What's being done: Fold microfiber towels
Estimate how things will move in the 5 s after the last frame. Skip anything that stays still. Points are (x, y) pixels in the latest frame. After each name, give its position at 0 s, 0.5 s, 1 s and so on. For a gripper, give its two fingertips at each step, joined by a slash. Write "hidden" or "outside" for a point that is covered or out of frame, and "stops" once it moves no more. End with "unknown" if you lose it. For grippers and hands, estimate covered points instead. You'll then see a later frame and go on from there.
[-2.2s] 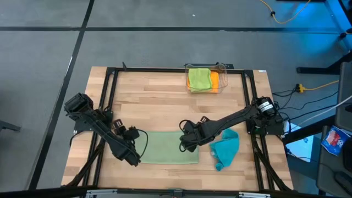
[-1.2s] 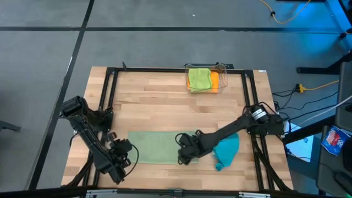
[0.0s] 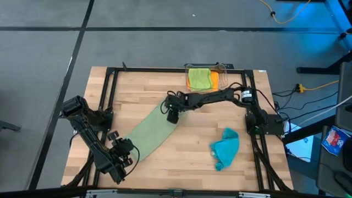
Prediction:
pale green microfiber towel: (155, 128) (155, 128) (155, 128) (159, 128) (166, 130) (173, 133) (178, 136) stops
robot's right gripper: (170, 111)/(172, 105) (155, 130)/(157, 122) (147, 151)/(149, 144) (144, 153)/(145, 146) (165, 158)/(163, 151) (185, 161)/(184, 154) (191, 174)/(190, 165) (198, 172)/(197, 165) (195, 170)/(193, 164) (195, 168)/(191, 163) (193, 169)/(191, 165)

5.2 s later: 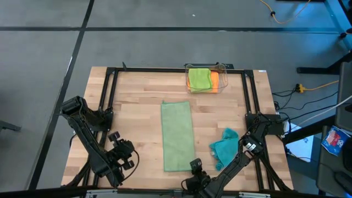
robot's left gripper: (130, 142)/(132, 146) (131, 142)/(133, 146) (150, 159)/(150, 164) (162, 165)/(161, 169) (167, 168)/(167, 174) (169, 162)/(169, 170) (166, 161)/(166, 168) (165, 162)/(165, 166) (166, 167)/(166, 168) (167, 165)/(167, 169) (168, 163)/(168, 169)
robot's right gripper: (193, 168)/(192, 166) (189, 166)/(189, 166) (187, 159)/(187, 159) (186, 157)/(186, 156) stops

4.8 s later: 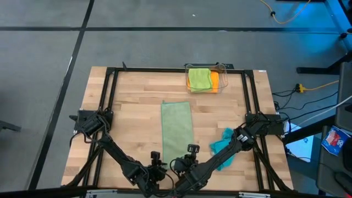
pale green microfiber towel: (177, 136) (177, 136) (176, 136) (176, 136) (176, 136) (176, 136) (176, 136) (176, 135) (176, 133) (175, 129) (174, 125)
robot's left gripper: (167, 164)/(167, 170) (167, 162)/(167, 168) (166, 164)/(166, 165) (165, 166)/(165, 166) (165, 164)/(165, 166) (166, 164)/(166, 172) (166, 160)/(166, 167) (163, 159)/(164, 164) (162, 162)/(162, 162) (161, 146)/(161, 146) (158, 130)/(158, 130)
robot's right gripper: (186, 156)/(186, 156) (186, 156)/(186, 156) (186, 156)/(186, 156) (186, 156)/(186, 156) (185, 154)/(185, 154) (185, 154)/(185, 154) (185, 154)/(185, 154) (185, 154)/(185, 154) (185, 154)/(185, 154) (183, 142)/(183, 142) (182, 130)/(182, 130)

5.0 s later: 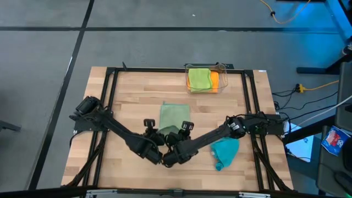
pale green microfiber towel: (174, 125) (174, 122) (175, 119) (175, 118) (177, 117) stops
robot's left gripper: (158, 130)/(158, 130) (158, 120)/(158, 120) (163, 114)/(163, 114) (161, 107)/(161, 107) (159, 103)/(160, 106) (135, 101)/(136, 105) (122, 98)/(124, 101) (133, 97)/(135, 100) stops
robot's right gripper: (182, 130)/(182, 130) (181, 122)/(181, 122) (191, 113)/(191, 113) (191, 107)/(191, 107) (192, 106)/(194, 104) (203, 110)/(206, 106) (213, 108)/(218, 106) (207, 113)/(212, 110) (193, 111)/(197, 110) stops

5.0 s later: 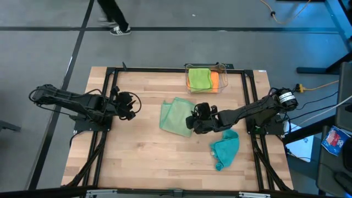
robot's right gripper: (191, 111)/(195, 109) (191, 111)/(195, 109) (191, 111)/(195, 109) (191, 111)/(195, 109) (190, 109)/(194, 107) (176, 108)/(179, 105) (179, 109)/(181, 106) (191, 119)/(195, 118) (191, 119)/(196, 118) (199, 116)/(208, 115) (217, 114)/(225, 115)

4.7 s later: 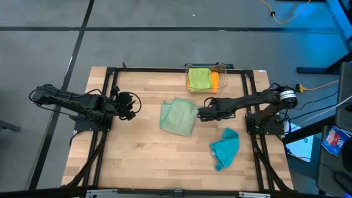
robot's left gripper: (133, 97)/(136, 100) (133, 97)/(136, 100) (133, 97)/(136, 100) (133, 97)/(136, 100) (133, 96)/(135, 99) (135, 90)/(138, 94) (167, 103)/(168, 106) (172, 99)/(173, 101) (173, 96)/(174, 98) (173, 100)/(174, 103) (175, 102)/(176, 106)
robot's right gripper: (211, 116)/(220, 115) (203, 112)/(208, 113) (193, 108)/(198, 107) (197, 112)/(203, 113) stops

